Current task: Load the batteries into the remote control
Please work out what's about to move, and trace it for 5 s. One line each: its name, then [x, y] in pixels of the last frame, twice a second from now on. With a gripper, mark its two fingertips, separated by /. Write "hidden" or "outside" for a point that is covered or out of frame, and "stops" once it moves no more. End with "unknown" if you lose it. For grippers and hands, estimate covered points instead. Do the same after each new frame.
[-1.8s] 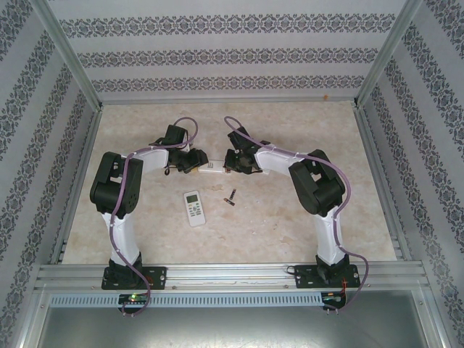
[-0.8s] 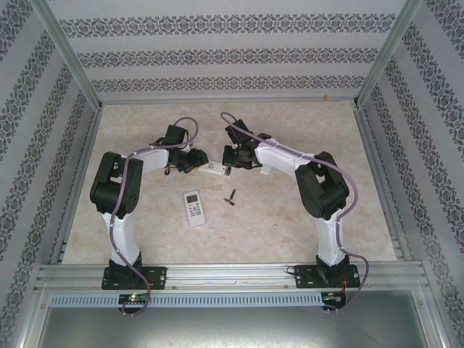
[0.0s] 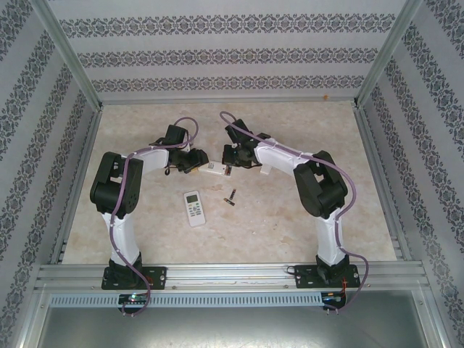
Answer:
white battery cover: [266, 169] [266, 169] [266, 169] hidden hidden hidden hidden hidden [229, 170] stops
robot's left gripper: [199, 167]/[207, 162] [198, 167]/[210, 161] [190, 152]/[209, 147] [193, 154]/[211, 153] [193, 152]/[211, 151] [189, 151]/[208, 150] [178, 155]/[197, 150] [177, 154]/[196, 148] [179, 155]/[197, 150] [189, 156]/[203, 152] [193, 171]/[206, 169]
robot's right gripper: [229, 161]/[229, 161] [228, 165]/[231, 165] [250, 159]/[270, 145] [262, 177]/[274, 160] [263, 173]/[269, 163] [242, 174]/[246, 163] [226, 171]/[230, 160] [226, 174]/[230, 162] [222, 169]/[230, 155] [230, 164]/[242, 164] [229, 167]/[239, 168]

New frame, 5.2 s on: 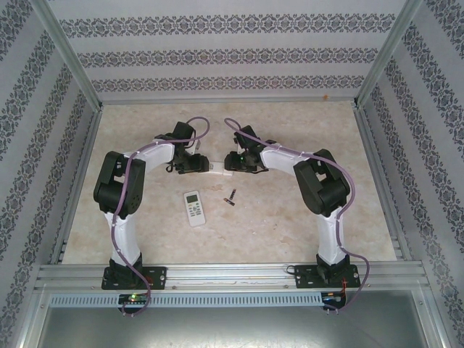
robot's right gripper: [228, 166]/[238, 167] [229, 163]/[237, 165] [226, 157]/[238, 159] [222, 159]/[235, 160] [221, 159]/[232, 160] [223, 159]/[232, 160] [223, 154]/[231, 156] [225, 157]/[233, 159] [223, 159]/[233, 161] [223, 161]/[234, 164] [225, 158]/[235, 161]

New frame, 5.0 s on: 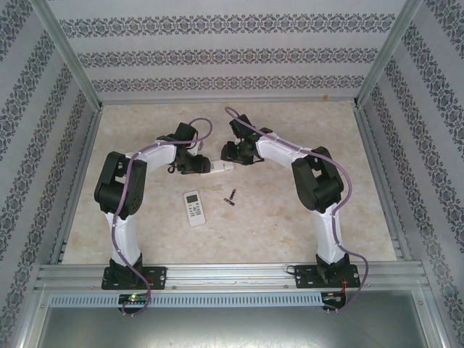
robot's right gripper: [225, 158]/[235, 160] [230, 164]/[235, 165] [229, 166]/[234, 167] [229, 168]/[234, 169] [226, 173]/[235, 175] [223, 174]/[238, 161] [224, 176]/[235, 164] stops

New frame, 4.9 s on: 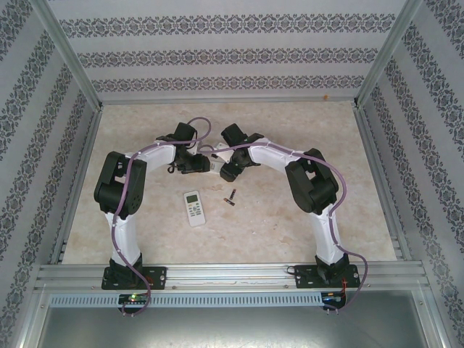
white remote control: [216, 168] [216, 168] [216, 168] [216, 168] [216, 168] [216, 168] [216, 168] [216, 168] [215, 168] [211, 165] [198, 158]
white battery cover: hidden hidden [228, 171] [228, 171] [228, 171] [228, 171] [228, 171] [228, 171] [228, 172] [221, 173] [204, 169]
robot's left gripper: [196, 171]/[206, 170] [196, 171]/[207, 170] [196, 171]/[207, 170] [196, 170]/[207, 170] [196, 170]/[207, 169] [196, 170]/[207, 169] [197, 171]/[207, 169] [192, 171]/[206, 168] [177, 166]/[191, 156] [180, 164]/[192, 153] [186, 156]/[192, 149]
robot's right gripper: [227, 176]/[234, 166] [225, 177]/[234, 165] [225, 164]/[237, 157] [227, 163]/[238, 164] [228, 169]/[238, 169] [229, 170]/[237, 170] [227, 169]/[234, 170] [220, 165]/[236, 161] [217, 178]/[228, 161] [212, 170]/[220, 164] [196, 165]/[204, 163]

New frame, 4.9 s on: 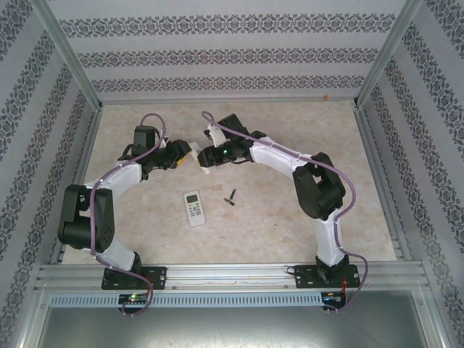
white remote control: [200, 157] [189, 159] [178, 160] [166, 158] [155, 156] [149, 155] [149, 155] [149, 155] hidden hidden hidden
white battery cover: [207, 168] [194, 170] [187, 171] hidden hidden hidden hidden hidden hidden hidden hidden
white remote control: [194, 208] [194, 208] [194, 208] [194, 208] [194, 208] [194, 208] [194, 208] [200, 195] [215, 161] [232, 128] [233, 128]
robot's left gripper: [186, 155]/[192, 149] [187, 154]/[189, 152] [157, 140]/[161, 139] [142, 148]/[145, 149] [152, 146]/[161, 148] [169, 157]/[182, 152] [179, 196]/[203, 189] [182, 203]/[200, 199] [200, 182]/[211, 177] [227, 116]/[231, 111] [232, 112]/[233, 107]
robot's right gripper: [199, 162]/[208, 160] [190, 168]/[199, 166] [203, 155]/[217, 153] [218, 167]/[233, 166] [218, 166]/[234, 165] [215, 186]/[234, 183] [227, 177]/[247, 176] [229, 179]/[249, 178] [234, 161]/[254, 164] [230, 133]/[239, 137] [229, 125]/[231, 129]

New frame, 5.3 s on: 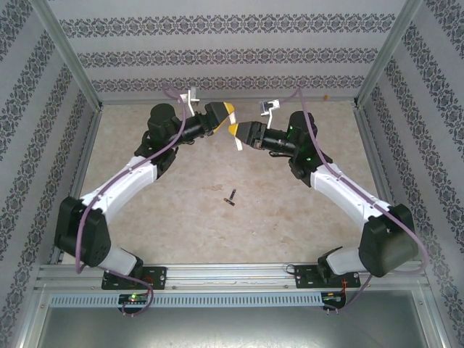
white remote control: [234, 128] [235, 135] [233, 139] [228, 132] [229, 126] [230, 122] [231, 122] [232, 121] [231, 119] [226, 118] [218, 124]
white battery cover: [239, 144] hidden hidden [236, 144] [238, 137] [241, 133] [242, 132] [244, 131] [247, 134] [257, 138] hidden
robot's left gripper: [227, 116]/[233, 108] [229, 130]/[236, 126] [229, 133]/[231, 132] [223, 122]/[225, 122] [219, 116]/[221, 116] [222, 114]/[224, 113] [223, 113]/[224, 112] [223, 112]/[224, 111] [222, 111]/[223, 110] [217, 108]/[218, 107] [210, 120]/[211, 119]
robot's right gripper: [230, 129]/[233, 131] [231, 145]/[241, 139] [234, 138]/[252, 134] [234, 140]/[243, 149] [235, 138]/[238, 141] [237, 131]/[244, 140] [241, 132]/[244, 135] [242, 131]/[244, 133] [244, 131]/[246, 135] [256, 136]/[257, 138] [261, 166]/[264, 168]

